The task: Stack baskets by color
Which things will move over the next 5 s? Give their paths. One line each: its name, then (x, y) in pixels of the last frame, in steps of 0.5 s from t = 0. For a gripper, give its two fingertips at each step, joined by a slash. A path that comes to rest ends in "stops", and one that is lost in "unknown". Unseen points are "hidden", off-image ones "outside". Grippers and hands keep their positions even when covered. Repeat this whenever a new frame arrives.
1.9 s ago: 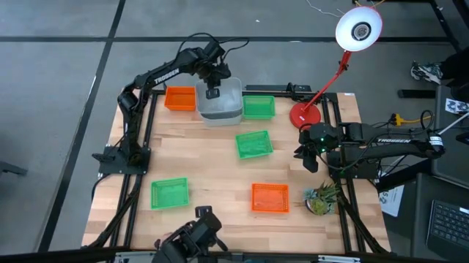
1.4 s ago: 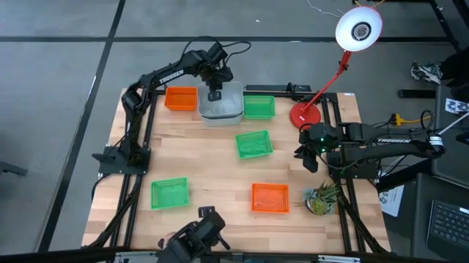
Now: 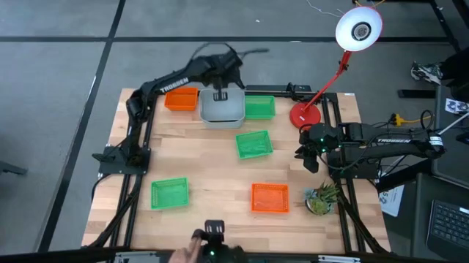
green basket: (169, 193) (169, 193) (169, 193) (169, 193) (169, 193) (169, 193) (200, 171) (213, 157) (207, 157) stops
robot's left gripper: (223, 77)/(224, 80) (221, 84)/(221, 84) (222, 84)/(222, 84) (221, 98)/(221, 98) (183, 154)/(183, 154) (165, 189)/(165, 189) (212, 175)/(212, 175) (226, 157)/(226, 157) (193, 158)/(193, 158) (185, 155)/(185, 155) (180, 171)/(180, 171)

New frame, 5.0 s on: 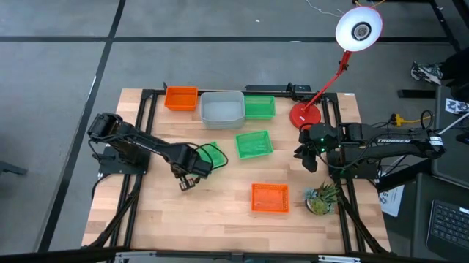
green basket: (206, 159) (214, 152) (218, 148) stops
green basket: (254, 145) (254, 145) (254, 145) (254, 145) (254, 145) (254, 145) (254, 145) (255, 145) (256, 142) (260, 127) (263, 115)
robot's left gripper: (180, 171)/(180, 171) (192, 165)/(192, 165) (200, 147)/(200, 147) (180, 147)/(180, 147) (179, 142)/(179, 142) (194, 136)/(194, 136) (197, 140)/(197, 140) stops
robot's right gripper: (294, 157)/(295, 153) (294, 157)/(295, 153) (293, 156)/(293, 152) (274, 147)/(275, 143) (264, 147)/(264, 143) (263, 157)/(262, 152) (261, 158)/(259, 149) (261, 160)/(260, 152) (260, 161)/(259, 156) (263, 155)/(263, 155) (269, 115)/(269, 115)

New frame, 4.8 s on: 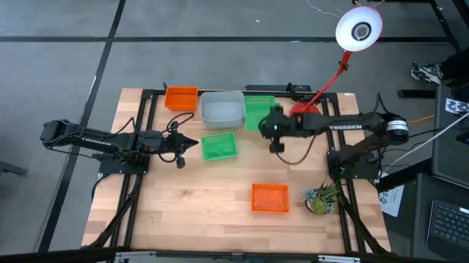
green basket: (219, 146) (219, 146) (219, 146) (219, 146) (219, 146) (219, 146) (219, 146) (219, 146) (219, 146) (232, 138) (262, 118)
green basket: (262, 118) (263, 112) (264, 106) stops
robot's right gripper: (265, 129)/(265, 129) (264, 114)/(264, 114) (264, 116)/(264, 115) (265, 112)/(266, 109) (266, 113)/(267, 110) (250, 144)/(249, 141) (224, 157)/(223, 153) (224, 161)/(223, 157) (226, 160)/(225, 156) (238, 158)/(238, 158) (278, 132)/(278, 132)

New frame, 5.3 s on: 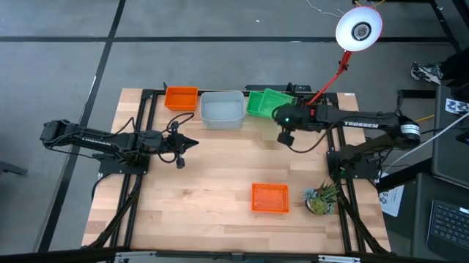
green basket: (278, 106) (267, 93) (266, 101) stops
orange basket: (270, 198) (270, 198) (270, 198) (270, 198) (270, 198) (258, 187) (237, 170) (217, 152) (209, 145) stops
robot's left gripper: (199, 142)/(199, 142) (199, 142)/(199, 142) (199, 142)/(199, 142) (199, 142)/(199, 142) (199, 142)/(199, 142) (200, 141)/(200, 141) (201, 137)/(201, 137) (201, 137)/(201, 137) (202, 136)/(203, 140) (202, 142)/(202, 147) (207, 154)/(205, 160)
robot's right gripper: (282, 122)/(282, 122) (269, 106)/(269, 106) (270, 112)/(271, 110) (267, 115)/(269, 110) (274, 166)/(274, 161) (274, 194)/(274, 194) (262, 198)/(261, 198) (232, 162)/(232, 162) (285, 155)/(285, 155) (294, 151)/(294, 151) (295, 152)/(295, 152)

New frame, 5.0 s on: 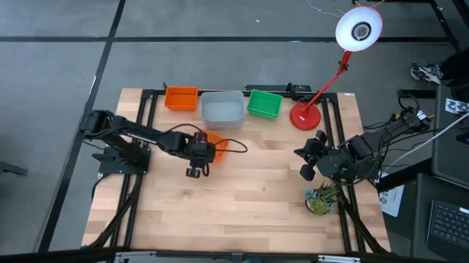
orange basket: (209, 147) (190, 135) (171, 123) (181, 98) stops
robot's left gripper: (207, 154)/(205, 160) (200, 160)/(200, 160) (175, 137)/(175, 137) (179, 107)/(179, 107) (177, 102)/(177, 102) (178, 102)/(178, 103) (180, 97)/(180, 100) (184, 95)/(184, 99) (210, 127)/(210, 131) (220, 126)/(220, 129) (227, 111)/(227, 114)

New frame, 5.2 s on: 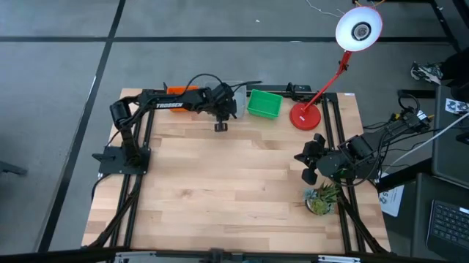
robot's left gripper: (231, 112)/(231, 115) (260, 121)/(260, 124) (267, 121)/(267, 123) (233, 125)/(233, 127) (201, 109)/(201, 111) (180, 119)/(181, 121) (173, 123)/(175, 125) (174, 121)/(175, 123) (172, 120)/(173, 122) (180, 130)/(181, 131) (189, 142)/(189, 142)
robot's right gripper: (295, 158)/(295, 158) (294, 159)/(294, 159) (293, 160)/(293, 160) (284, 146)/(284, 146) (263, 130)/(263, 130) (267, 118)/(267, 118) (273, 114)/(273, 114) (269, 111)/(269, 111) (267, 118)/(267, 118) (269, 135)/(269, 135) (287, 152)/(287, 152)

